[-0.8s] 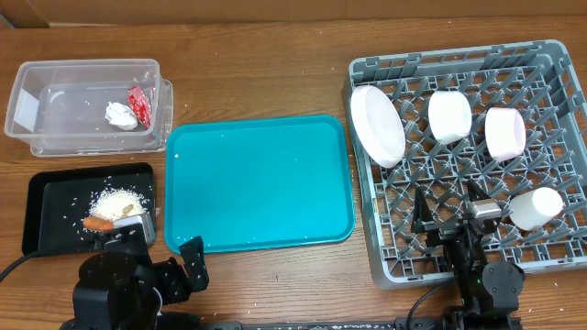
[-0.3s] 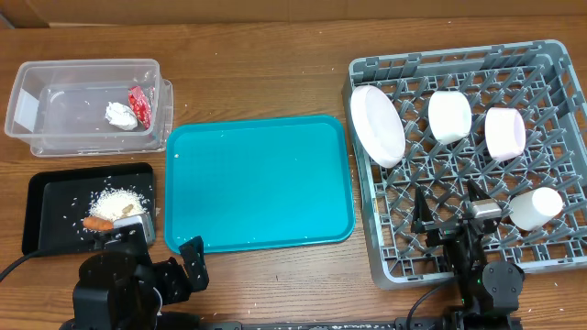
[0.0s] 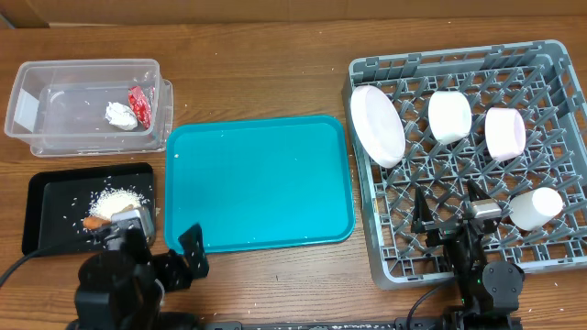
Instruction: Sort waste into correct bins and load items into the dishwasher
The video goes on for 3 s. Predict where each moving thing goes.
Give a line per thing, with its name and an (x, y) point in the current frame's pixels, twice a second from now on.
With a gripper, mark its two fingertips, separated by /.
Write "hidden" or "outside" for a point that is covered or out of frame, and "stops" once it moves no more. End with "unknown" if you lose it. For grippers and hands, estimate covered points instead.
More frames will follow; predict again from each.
robot's left gripper: (146, 244)/(198, 231) (163, 192)/(211, 192) (168, 193)/(216, 195) stops

